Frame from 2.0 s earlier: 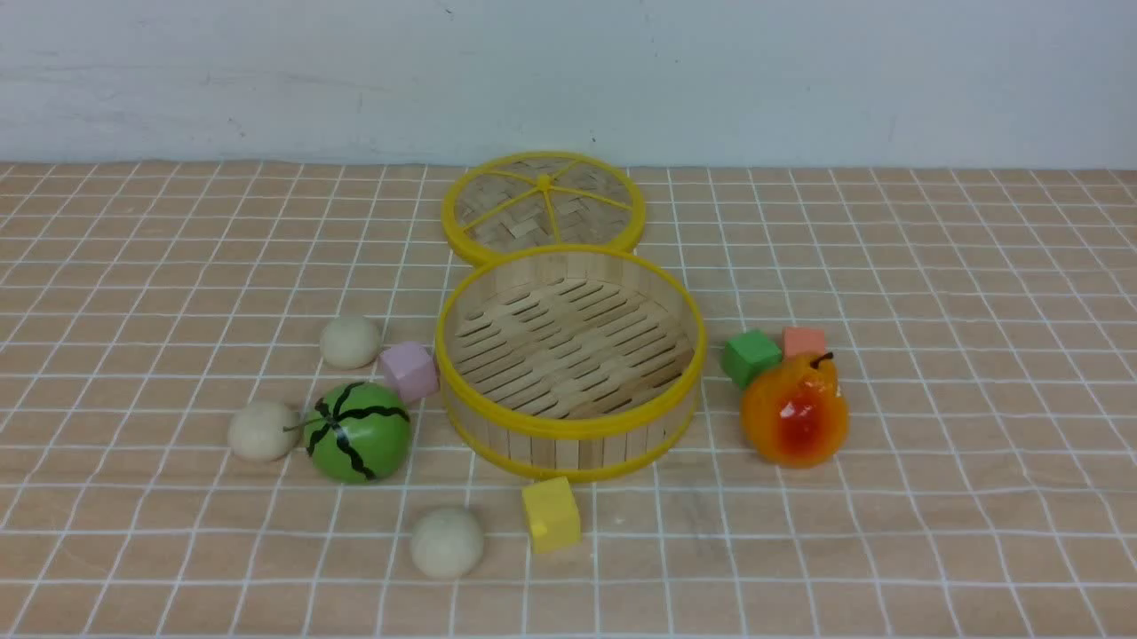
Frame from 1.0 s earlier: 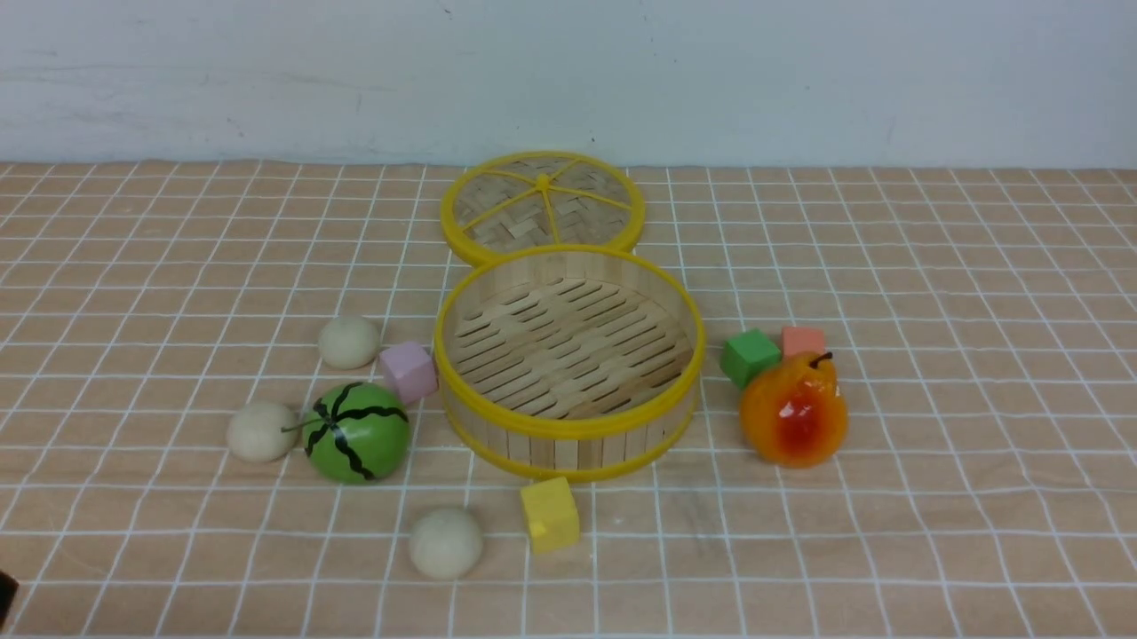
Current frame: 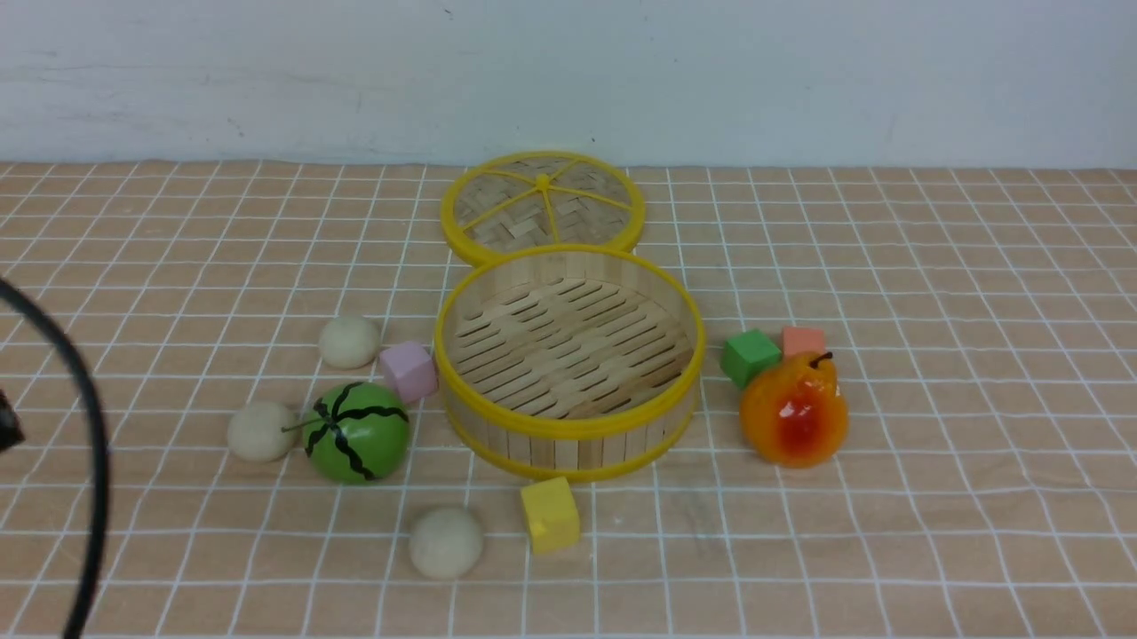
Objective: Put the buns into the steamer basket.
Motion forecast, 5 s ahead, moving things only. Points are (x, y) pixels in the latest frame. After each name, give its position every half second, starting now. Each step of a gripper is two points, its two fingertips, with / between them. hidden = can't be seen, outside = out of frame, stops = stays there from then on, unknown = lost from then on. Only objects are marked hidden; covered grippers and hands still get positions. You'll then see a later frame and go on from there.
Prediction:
white bun: (263, 431) (263, 431) (263, 431) (262, 434) (257, 403) (373, 332) (511, 324) (552, 347) (556, 369) stops
robot's left gripper: outside/(4, 359) (146, 397)/(173, 386) (243, 360)/(274, 353) (264, 400)/(294, 396) (270, 386)/(270, 386) (342, 252)/(342, 252) (537, 270)/(538, 270) (564, 298)/(565, 298) (567, 326)/(569, 326) (551, 336)/(584, 336) (508, 295)/(547, 294)

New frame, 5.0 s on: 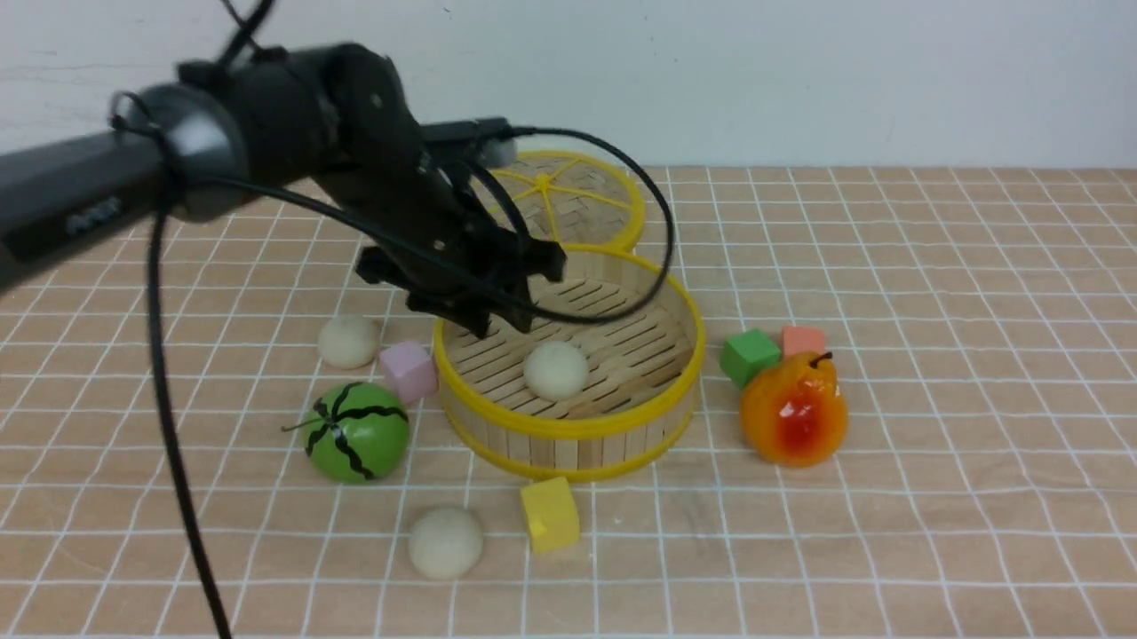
white bun: (350, 341) (350, 341) (350, 341) (350, 341) (348, 342) (387, 318) (455, 277) (521, 269) (539, 299) (537, 313) (542, 309)
robot's left gripper: (508, 295)/(547, 294) (323, 272)/(361, 262) (298, 268)/(336, 260) (326, 306)/(360, 297) (347, 302)/(380, 296) (361, 309)/(362, 309) (444, 222)/(445, 222) (550, 201)/(551, 201) (548, 264)/(558, 263) (506, 249)/(557, 246) (349, 214)/(417, 212)

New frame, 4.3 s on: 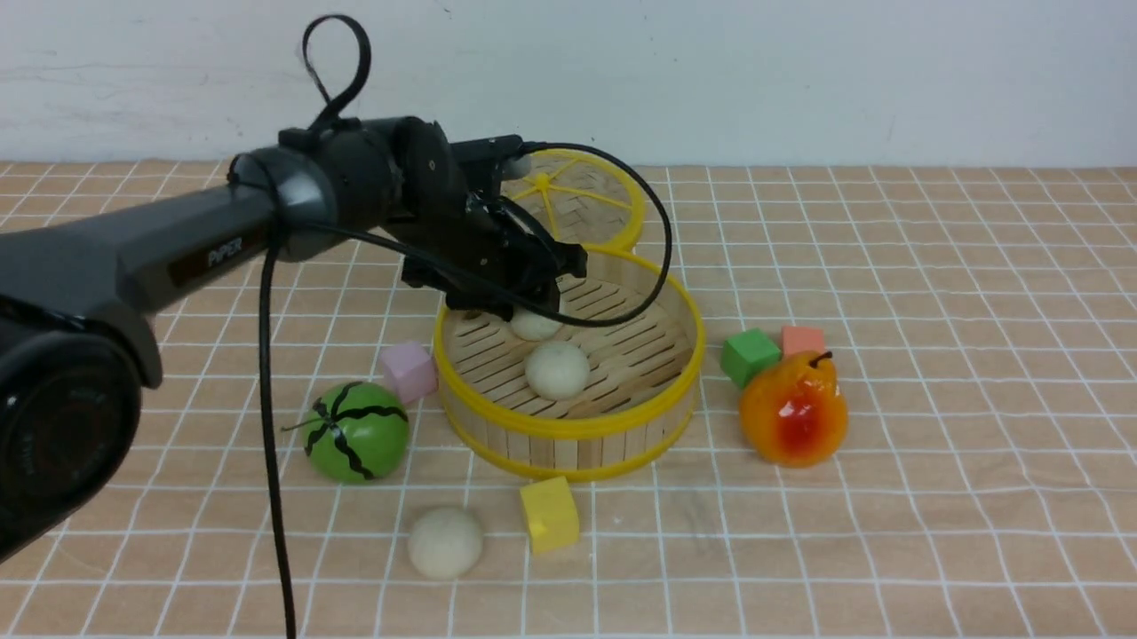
white bun: (446, 541) (446, 541) (446, 541) (446, 541) (449, 541) (451, 540) (465, 474) (551, 344) (615, 288) (631, 332) (632, 343)
robot's left gripper: (531, 279)/(570, 275) (418, 132)/(481, 129) (324, 408)/(392, 407) (393, 491)/(457, 509) (423, 496)/(479, 510) (458, 498)/(490, 505) (483, 445)/(483, 445) (544, 268)/(544, 268) (643, 225)/(644, 226) (636, 295)/(647, 296) (608, 278)/(654, 283)

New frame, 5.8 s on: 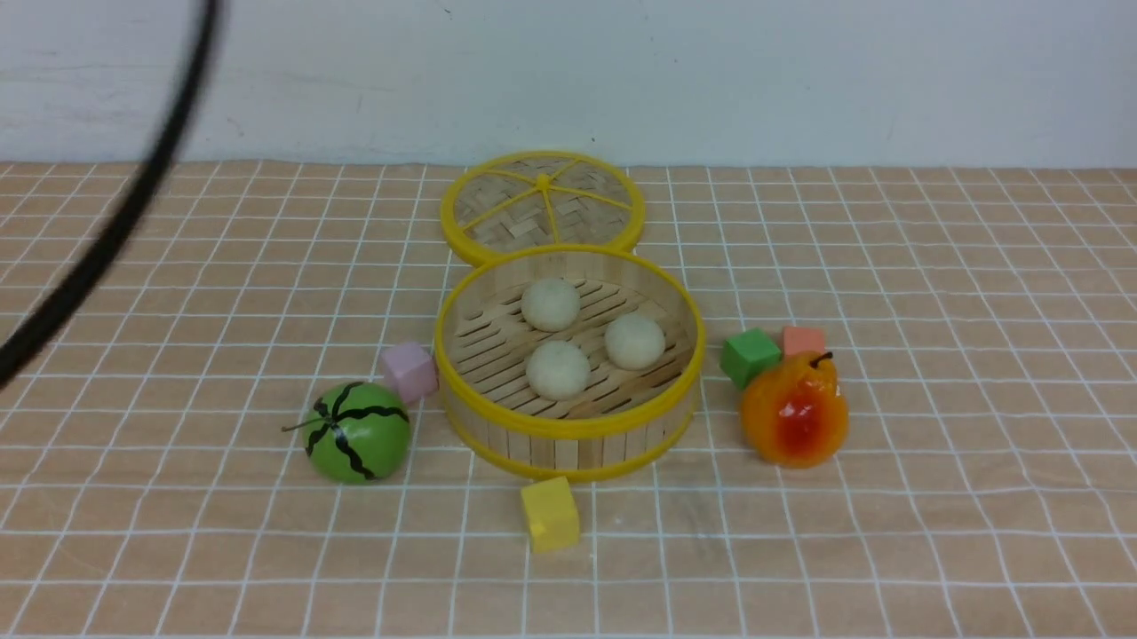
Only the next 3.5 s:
robot's left gripper: (9, 9)/(12, 9) outside outside outside outside outside stops

